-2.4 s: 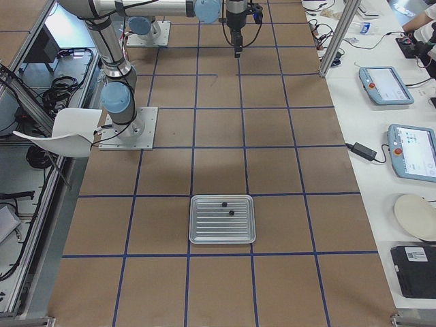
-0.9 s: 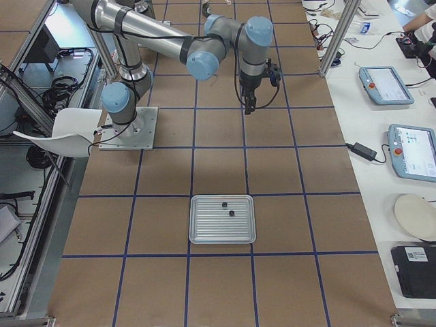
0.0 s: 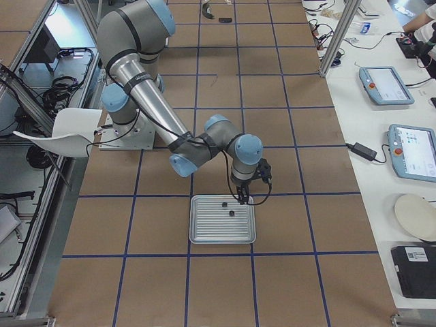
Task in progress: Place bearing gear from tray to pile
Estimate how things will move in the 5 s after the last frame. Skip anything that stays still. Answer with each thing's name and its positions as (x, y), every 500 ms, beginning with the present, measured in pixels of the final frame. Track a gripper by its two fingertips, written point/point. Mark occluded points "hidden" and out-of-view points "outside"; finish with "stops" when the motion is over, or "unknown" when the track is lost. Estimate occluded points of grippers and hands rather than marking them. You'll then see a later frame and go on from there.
small black bearing gear: (224, 204) hidden hidden hidden hidden hidden (242, 157) (239, 112) (235, 75) (230, 70) (226, 67)
robot's right gripper: (233, 188)/(237, 208) (223, 197)/(228, 217) (224, 201)/(227, 214) (224, 202)/(227, 214) (225, 205)/(226, 210) (226, 201)/(227, 206) (239, 152)/(240, 156) (243, 99)/(243, 103) (235, 72)/(234, 75) (227, 63)/(227, 66) (237, 59)/(238, 70)

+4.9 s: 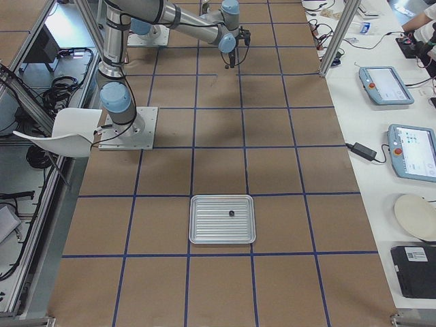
small black bearing gear: (226, 67) (226, 67) (226, 67) (226, 67) (226, 67) (226, 68) (227, 69) (232, 58) (236, 51) hidden hidden
small black bearing gear: (232, 213) (232, 213) (232, 213) (232, 213) (232, 213) hidden hidden hidden hidden (235, 216) (242, 192)
robot's left gripper: outside outside/(233, 8) (234, 28)/(233, 37) (230, 50)/(228, 59) (228, 57)/(225, 66) (228, 60)/(226, 67) (229, 63)/(227, 68) (231, 60)/(231, 63) (242, 29)/(242, 32) (242, 3)/(242, 5) outside
robot's right gripper: (232, 59)/(233, 67) (249, 75)/(250, 88) (253, 115)/(255, 130) (246, 160)/(248, 178) (237, 197)/(241, 215) (233, 204)/(236, 220) (232, 207)/(234, 219) (230, 210)/(232, 219) (230, 212)/(232, 218) (231, 212)/(232, 217) (237, 197)/(238, 202)

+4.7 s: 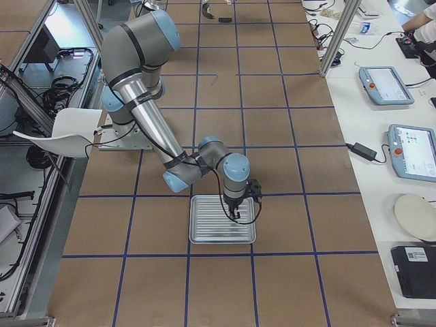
small black bearing gear: (235, 216) (248, 174) (243, 137) (236, 100) (231, 70) (228, 69) stops
robot's left gripper: outside (229, 0)/(229, 2) (225, 6)/(225, 8) (225, 8)/(225, 10) (226, 9)/(225, 11) (229, 3)/(228, 10) (238, 2)/(237, 9) (244, 7)/(244, 16) (239, 26)/(239, 36) (231, 43)/(230, 53) (228, 53)/(227, 63)
robot's right gripper: (231, 211)/(232, 216) (244, 175)/(245, 180) (254, 122)/(255, 126) (243, 83)/(243, 86) (228, 67)/(228, 69) (228, 62)/(228, 66) (253, 55)/(253, 67) (265, 52)/(264, 65) (262, 53)/(261, 66) (246, 50)/(244, 63) (239, 48)/(237, 62)

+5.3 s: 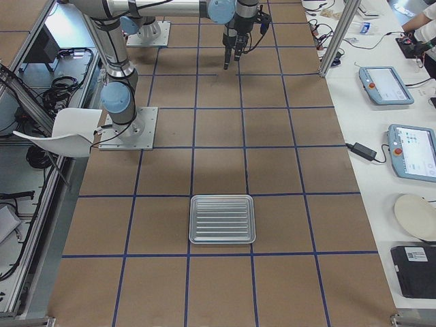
robot's left gripper: (227, 55)/(227, 65) (228, 60)/(227, 68) (228, 63)/(228, 67) (235, 56)/(235, 58) (249, 21)/(250, 24) outside/(248, 1) outside outside/(232, 1) (229, 3)/(228, 5) (226, 6)/(226, 7) (224, 7)/(224, 9)

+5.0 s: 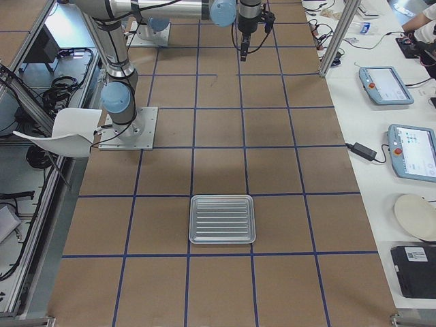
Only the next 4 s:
robot's left gripper: (224, 7)/(224, 9) (223, 7)/(223, 9) (223, 7)/(223, 9) outside/(226, 4) outside outside outside outside outside

